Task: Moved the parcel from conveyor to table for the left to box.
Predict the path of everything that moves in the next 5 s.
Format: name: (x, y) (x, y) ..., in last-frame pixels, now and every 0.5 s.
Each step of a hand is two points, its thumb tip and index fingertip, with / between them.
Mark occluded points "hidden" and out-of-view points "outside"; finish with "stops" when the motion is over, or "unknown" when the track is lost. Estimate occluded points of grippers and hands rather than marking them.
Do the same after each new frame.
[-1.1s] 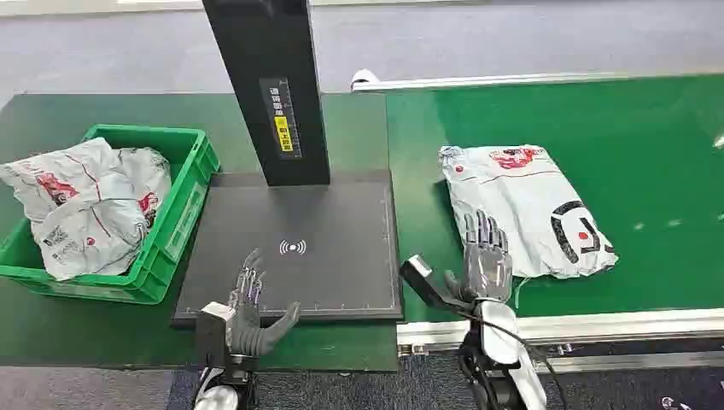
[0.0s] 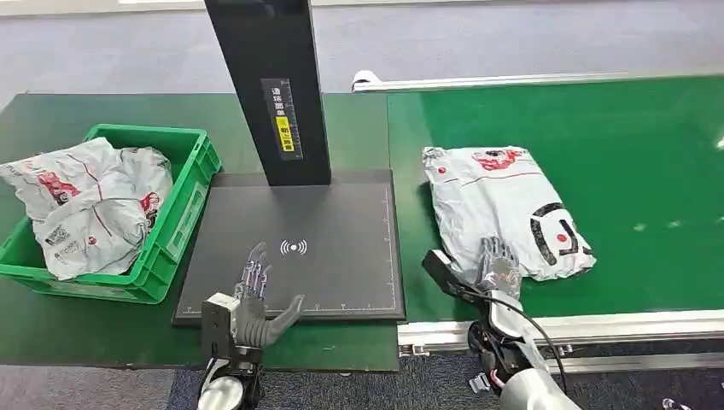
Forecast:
white plastic parcel with red and black print: (506, 213) (496, 214) (487, 215) (459, 216) (403, 218) (347, 220) (331, 225) (358, 240) (369, 253) (371, 244) (366, 229)
left robot hand: (300, 298)/(262, 245) (291, 297)/(250, 245) (281, 295)/(237, 245) (267, 286)/(219, 238) (245, 266)/(191, 220) (223, 246)/(164, 203) (218, 243)/(158, 198) (275, 272)/(231, 203) (344, 314)/(330, 227) (379, 315)/(380, 250) (384, 291)/(377, 246)
right robot hand: (462, 271)/(485, 239) (467, 265)/(488, 239) (473, 259)/(491, 240) (450, 255)/(465, 239) (383, 251)/(398, 236) (316, 247)/(330, 232) (286, 246)/(285, 217) (351, 202)/(393, 120) (429, 216)/(489, 147) (448, 225)/(516, 156) (453, 224)/(524, 156)

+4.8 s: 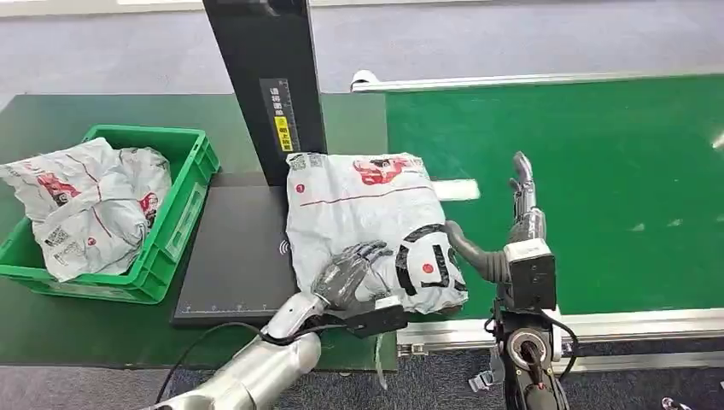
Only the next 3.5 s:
white plastic parcel with red and black print: (372, 231) (358, 227) (218, 188) (89, 157) (81, 176) (81, 179) (78, 182) (76, 185)
left robot hand: (388, 296)/(382, 245) (379, 283)/(369, 247) (197, 244)/(177, 204) (80, 209)/(53, 173) (109, 201)/(81, 175) (137, 207)/(107, 184) (133, 211)/(100, 180) (129, 216)/(92, 176)
right robot hand: (450, 224)/(519, 155) (458, 223)/(531, 157) (495, 255)/(575, 199) (515, 272)/(600, 220) (507, 261)/(590, 206) (499, 255)/(580, 196) (492, 256)/(570, 196) (486, 257)/(561, 196)

